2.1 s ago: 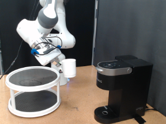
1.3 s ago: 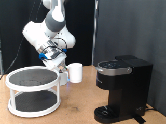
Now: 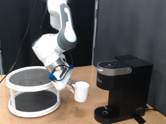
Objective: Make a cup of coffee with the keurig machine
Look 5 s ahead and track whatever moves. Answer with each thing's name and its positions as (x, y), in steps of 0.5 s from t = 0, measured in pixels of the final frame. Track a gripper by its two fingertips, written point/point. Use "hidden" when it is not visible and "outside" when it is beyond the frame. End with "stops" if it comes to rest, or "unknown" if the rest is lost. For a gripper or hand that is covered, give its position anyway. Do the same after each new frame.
white mug: (81, 92) (92, 95) (97, 97) (100, 101) (101, 104) (101, 105) (101, 106) stops
gripper: (72, 88)/(72, 88) (83, 91)/(83, 91) (90, 94)/(90, 94) (91, 97)/(91, 97) (93, 99)/(93, 99) (93, 100)/(93, 101) (94, 98)/(93, 103) (96, 96)/(96, 102) (97, 94)/(97, 102) (91, 92)/(90, 99) (92, 85)/(93, 92)

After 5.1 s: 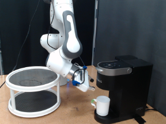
gripper: (93, 82)/(94, 89) (93, 71)/(95, 77) (93, 67)/(96, 71) (95, 57)/(98, 59) (94, 47)/(98, 46) (95, 42)/(98, 39) (95, 43)/(103, 39) (96, 43)/(105, 40) (99, 38)/(109, 35) (102, 40)/(114, 39) (102, 49)/(114, 49)

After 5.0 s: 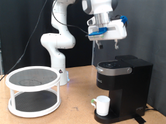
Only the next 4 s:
gripper: (102, 49)/(114, 49) (107, 56)/(112, 56) (109, 60)/(109, 60) (109, 64)/(109, 64) (109, 64)/(109, 64) (109, 65)/(109, 65) (109, 65)/(109, 65) (109, 65)/(109, 65) (109, 62)/(109, 62)

